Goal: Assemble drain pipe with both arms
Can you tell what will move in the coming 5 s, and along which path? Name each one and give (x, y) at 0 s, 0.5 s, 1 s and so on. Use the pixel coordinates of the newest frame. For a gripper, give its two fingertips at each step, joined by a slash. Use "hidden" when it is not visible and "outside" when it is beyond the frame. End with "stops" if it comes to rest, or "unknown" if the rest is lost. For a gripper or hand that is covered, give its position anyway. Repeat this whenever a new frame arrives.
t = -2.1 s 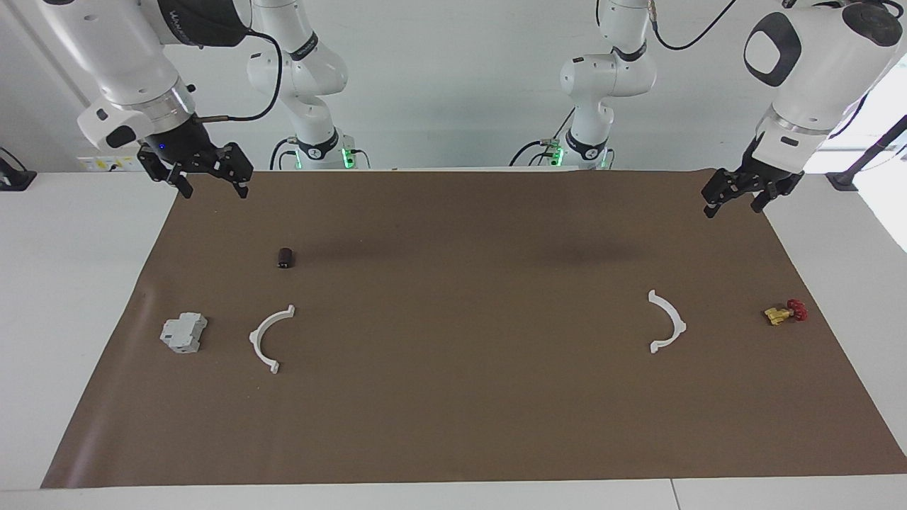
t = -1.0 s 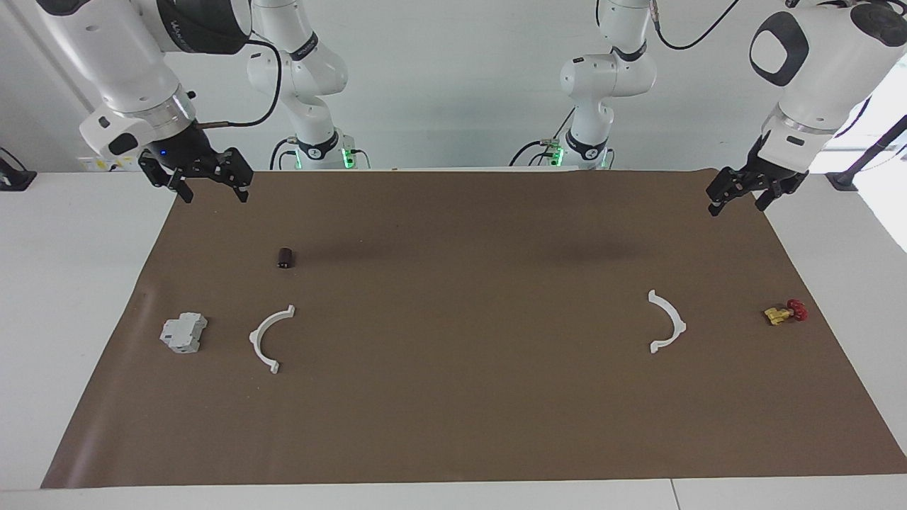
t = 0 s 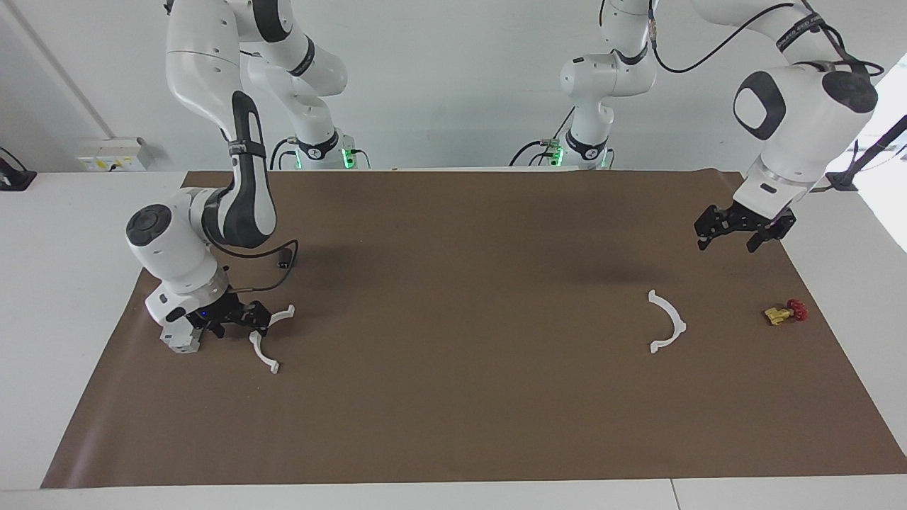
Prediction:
white half-ring pipe clamp: (268, 337) (268, 337) (268, 337) (268, 336) (289, 331) (362, 319) (435, 307) (463, 308) stops
white half-ring pipe clamp: (669, 322) (669, 322) (669, 322) (669, 321) (668, 318) (672, 310) (675, 302) (676, 298) (678, 293) (655, 294) (615, 300)
robot's left gripper: (705, 246)/(751, 247) (688, 292)/(730, 295) (671, 306)/(711, 310) (664, 321)/(696, 324) (677, 324)/(686, 326) (684, 312)/(692, 312) (688, 299)/(696, 298) (688, 298)/(697, 298) (690, 291)/(698, 290) (675, 292)/(683, 291) (641, 298)/(649, 297)
robot's right gripper: (222, 334)/(262, 333) (235, 338)/(266, 335) (240, 339)/(264, 337) (245, 336)/(266, 334) (251, 339)/(260, 338) (310, 328)/(319, 328) (425, 301)/(434, 301) (448, 306)/(457, 306) (447, 311)/(455, 311) (450, 312)/(458, 312) (441, 316)/(466, 315)

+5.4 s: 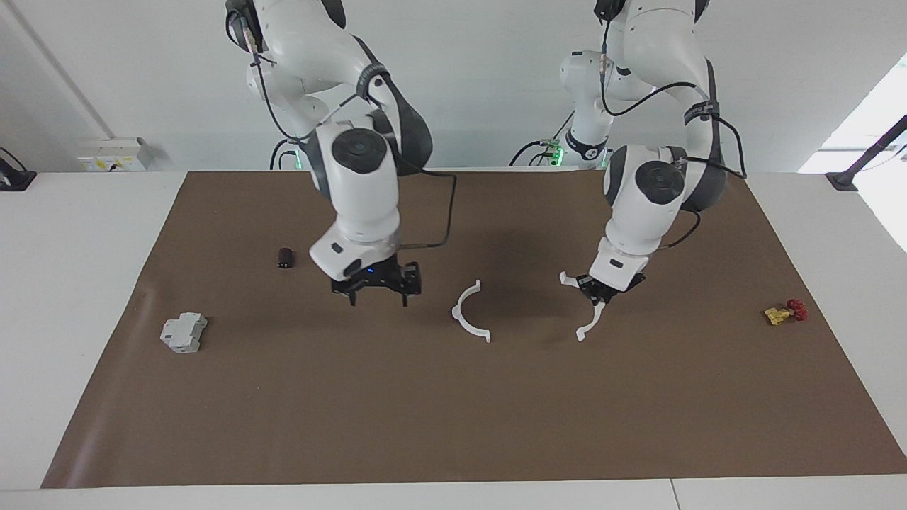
white half-ring pipe clamp: (585, 305) (546, 313) (514, 317) (503, 313) stops
robot's left gripper: (598, 303)/(606, 301) (546, 312)/(553, 310) (523, 317)/(531, 314) (508, 310)/(516, 308) (507, 308)/(514, 306) (506, 306)/(513, 304) (501, 307)/(520, 302) (512, 308)/(549, 298) (594, 298)/(632, 288) (681, 272)/(721, 265) (709, 239)/(750, 232)
robot's right gripper: (357, 302)/(404, 303) (207, 203)/(262, 206) (207, 196)/(259, 198) (207, 196)/(259, 197) (201, 199)/(253, 200) (199, 197)/(250, 198) (179, 194)/(230, 197) stops

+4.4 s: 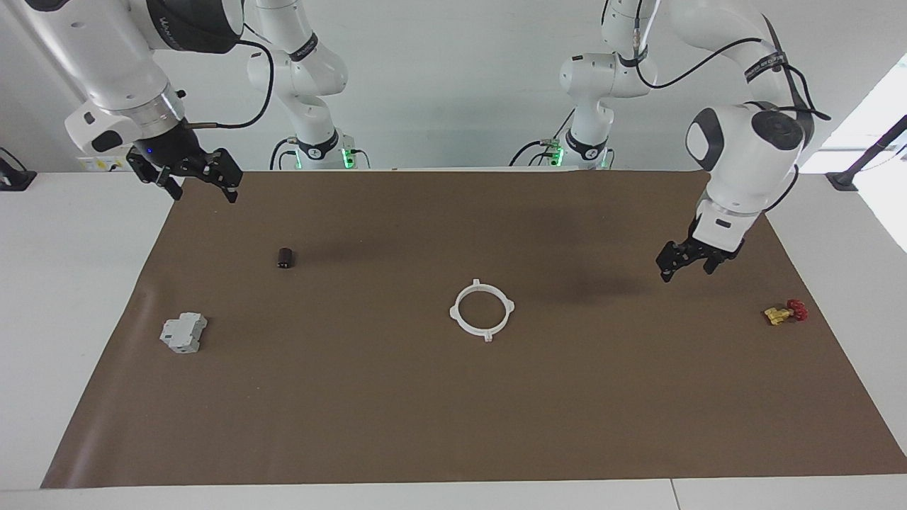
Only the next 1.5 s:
robot's left gripper: (668, 279)/(707, 271) (707, 242)/(747, 235) (716, 229)/(757, 223) (717, 223)/(759, 217)

